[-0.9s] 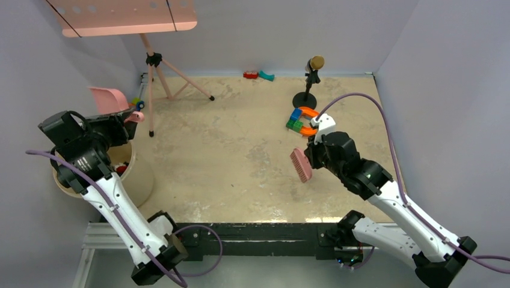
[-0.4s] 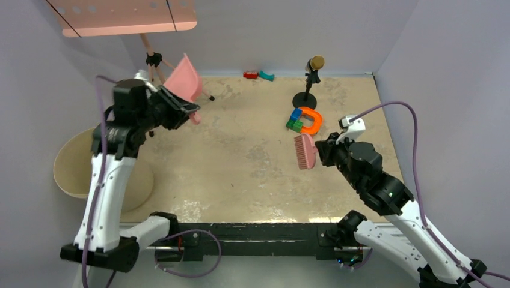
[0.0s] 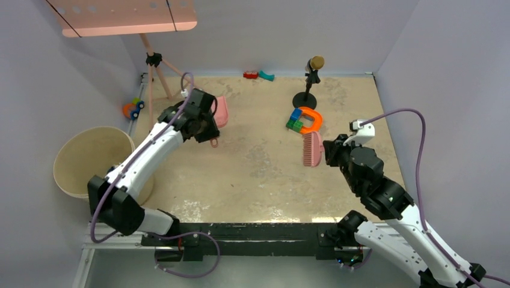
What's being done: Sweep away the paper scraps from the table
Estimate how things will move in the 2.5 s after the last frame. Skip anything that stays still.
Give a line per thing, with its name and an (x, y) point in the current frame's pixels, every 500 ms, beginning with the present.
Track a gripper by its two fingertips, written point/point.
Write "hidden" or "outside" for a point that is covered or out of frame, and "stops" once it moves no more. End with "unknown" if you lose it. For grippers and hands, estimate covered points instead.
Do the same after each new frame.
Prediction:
pink dustpan: (217, 115) (225, 133) (228, 141) stops
pink hand brush: (316, 150) (317, 155) (312, 158) (300, 161) (289, 163) (283, 164)
robot's left gripper: (212, 137)/(217, 135) (218, 151)/(224, 150) (215, 151)/(236, 150) (205, 161)/(226, 162) (204, 168)/(224, 169) (190, 158)/(212, 159)
robot's right gripper: (326, 141)/(327, 141) (328, 148)/(329, 148) (322, 151)/(323, 151) (293, 147)/(293, 148) (308, 132)/(324, 144) (333, 141)/(355, 148)

